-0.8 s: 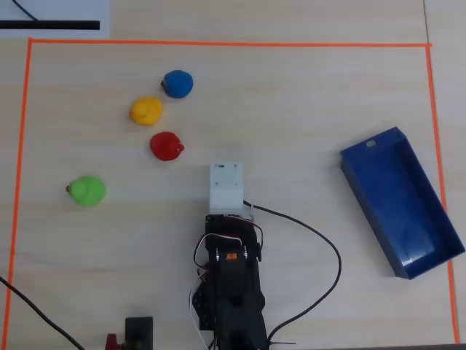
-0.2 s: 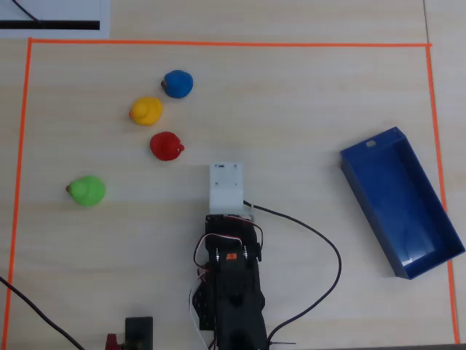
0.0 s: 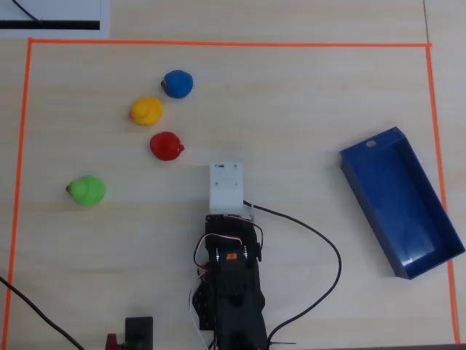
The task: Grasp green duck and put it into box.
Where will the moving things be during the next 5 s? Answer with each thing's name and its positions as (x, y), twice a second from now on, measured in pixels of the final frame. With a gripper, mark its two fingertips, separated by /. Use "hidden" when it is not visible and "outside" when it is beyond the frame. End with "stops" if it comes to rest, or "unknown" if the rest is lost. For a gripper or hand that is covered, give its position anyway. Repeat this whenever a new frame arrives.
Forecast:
gripper: (227, 217)/(226, 217) (227, 217)/(226, 217) (227, 217)/(226, 217) (227, 217)/(226, 217) (225, 217)/(225, 217) (179, 199)/(176, 200) (96, 187)/(81, 195) (88, 184)/(69, 199) (86, 184)/(63, 203) (83, 179)/(60, 197) (93, 175)/(69, 192)

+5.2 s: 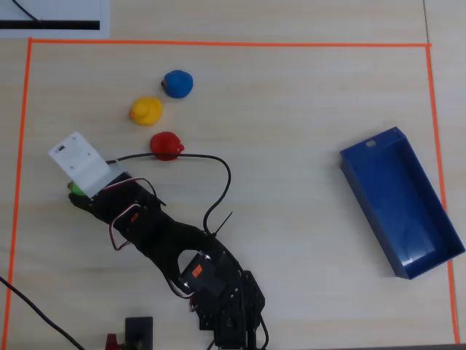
green rubber duck: (87, 186) hidden hidden hidden hidden (425, 188) hidden (395, 199) stops
gripper: (92, 175)/(74, 188) (94, 164)/(89, 168) (177, 102)/(171, 103) (389, 114)/(385, 109) (425, 181)/(423, 176) (418, 193)/(416, 188) (414, 198)/(408, 187) (427, 156)/(422, 144) (234, 139)/(234, 139) (228, 213)/(228, 213) (228, 217)/(228, 217)

